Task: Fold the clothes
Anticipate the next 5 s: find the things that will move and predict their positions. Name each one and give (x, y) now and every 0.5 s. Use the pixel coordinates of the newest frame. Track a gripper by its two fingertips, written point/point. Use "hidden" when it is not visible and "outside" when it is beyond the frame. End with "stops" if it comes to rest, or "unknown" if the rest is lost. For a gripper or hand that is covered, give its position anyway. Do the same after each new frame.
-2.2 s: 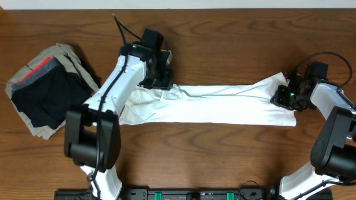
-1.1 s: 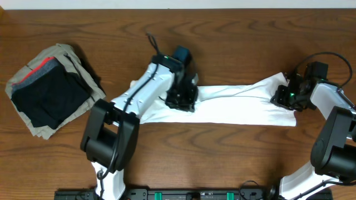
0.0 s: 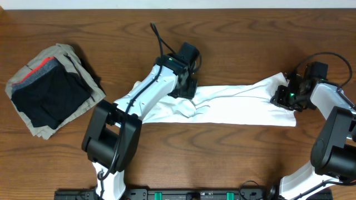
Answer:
robot's left gripper: (182, 92)/(191, 94) (179, 93)/(189, 94) (179, 94)/(188, 96) (177, 99)/(186, 100) (180, 102)/(181, 102) (146, 100)/(147, 100) (157, 121)/(158, 121) (148, 106)/(165, 103) (132, 102)/(147, 99) (136, 108)/(149, 105) (143, 106)/(150, 105)

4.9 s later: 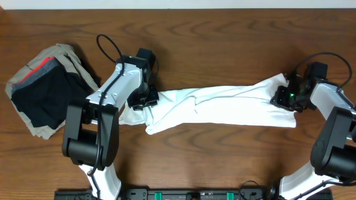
robot's left gripper: (143, 108)/(151, 106) (130, 96)/(132, 95) (130, 106)/(139, 102) (137, 105)/(142, 103) (142, 105)/(143, 105) (135, 76)/(135, 75) (127, 80)/(128, 80) (130, 86)/(131, 86) (144, 96)/(145, 96) (145, 105)/(146, 105) (145, 104)/(146, 103)
robot's right gripper: (272, 102)/(276, 103) (272, 102)/(276, 103) (272, 102)/(276, 103) (272, 102)/(276, 104) (272, 102)/(276, 104) (272, 102)/(276, 104) (272, 102)/(276, 104) (272, 102)/(276, 104) (279, 75)/(292, 79) (219, 83)/(234, 82) (190, 105)/(203, 102)

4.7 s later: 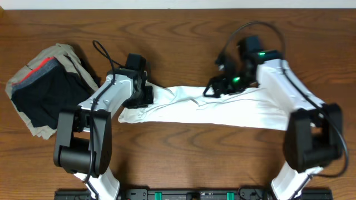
robot's left gripper: (145, 104)/(146, 104) (145, 104)/(146, 104) (145, 104)/(146, 104) (145, 104)/(146, 104) (146, 104)/(146, 104) (143, 103)/(147, 103) (150, 82)/(156, 82) (167, 101)/(171, 102) (164, 104)/(169, 104) stops
robot's right gripper: (202, 96)/(215, 94) (187, 108)/(198, 105) (196, 106)/(196, 106) (208, 98)/(208, 98) (218, 104)/(220, 104) (228, 100)/(230, 99) (273, 77)/(281, 79) (282, 91)/(291, 94) (293, 97)/(311, 105) (284, 105)/(299, 113) (280, 102)/(293, 110)

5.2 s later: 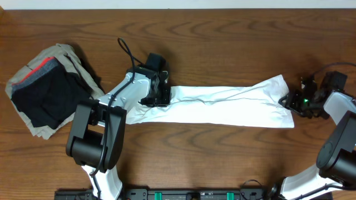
white t-shirt: (211, 104) (215, 104) (225, 103) (218, 103) (209, 103) (208, 103) (208, 103) (208, 103) (207, 104) (207, 104) (205, 106)
robot's left gripper: (162, 104)/(166, 104) (159, 104)/(164, 104) (156, 95)/(162, 95) (155, 98)/(161, 98) (154, 98)/(161, 98) (154, 98)/(161, 98) (154, 98)/(161, 98) (154, 98)/(161, 98) (153, 100)/(160, 100) (144, 97)/(164, 96) (152, 106)/(168, 104)
robot's right gripper: (280, 101)/(287, 105) (284, 104)/(284, 104) (305, 87)/(305, 87) (253, 86)/(253, 86) (220, 97)/(224, 96) (205, 96)/(214, 93) (235, 84)/(239, 83) (221, 111)/(222, 110) (223, 102)/(224, 101) (248, 93)/(249, 93) (246, 102)/(246, 102)

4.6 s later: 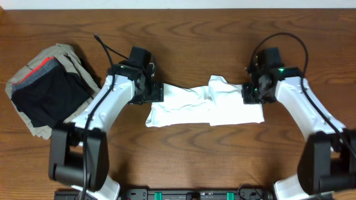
white t-shirt: (206, 104) (204, 106) (192, 107) (158, 102) (156, 101) (168, 101) (175, 100) (175, 102) (176, 105) stops
robot's left gripper: (143, 97)/(162, 97) (158, 107)/(168, 106) (145, 112)/(145, 112) (112, 101)/(113, 101) (110, 83)/(110, 83) (171, 97)/(171, 97) (182, 108)/(188, 111) (184, 102)/(195, 106) (148, 75)/(166, 77) (154, 92)/(169, 94) (153, 95)/(168, 97)
robot's right gripper: (247, 98)/(248, 98) (246, 103)/(246, 103) (246, 102)/(246, 102) (255, 99)/(255, 99) (264, 101)/(264, 101) (263, 101)/(264, 101) (262, 101)/(262, 101) (261, 99)/(262, 99) (226, 103)/(231, 103) (206, 108)/(211, 106) (201, 112)/(206, 110)

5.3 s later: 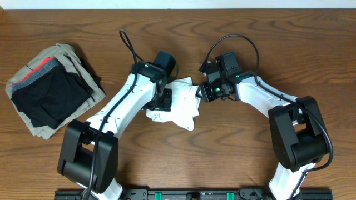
white t-shirt: (174, 102) (174, 101) (174, 100) (174, 98) (173, 97) (172, 97) (172, 97) (171, 97) (170, 97) (169, 97) (167, 98)
robot's left gripper: (150, 107)/(166, 108) (155, 114)/(170, 114) (155, 119)/(170, 119) (155, 118)/(170, 118) (155, 118)/(170, 119) (140, 94)/(157, 94) (144, 80)/(159, 81) (147, 88)/(161, 89) (144, 90)/(159, 90) (144, 89)/(156, 89) (136, 81)/(152, 81)
robot's right gripper: (196, 93)/(202, 91) (192, 89)/(199, 87) (192, 76)/(194, 75) (182, 67)/(183, 66) (194, 65)/(200, 64) (192, 79)/(194, 79) (165, 102)/(167, 101) (155, 110)/(157, 109) (159, 121)/(160, 121) (157, 118)/(159, 118) (169, 98)/(170, 98)

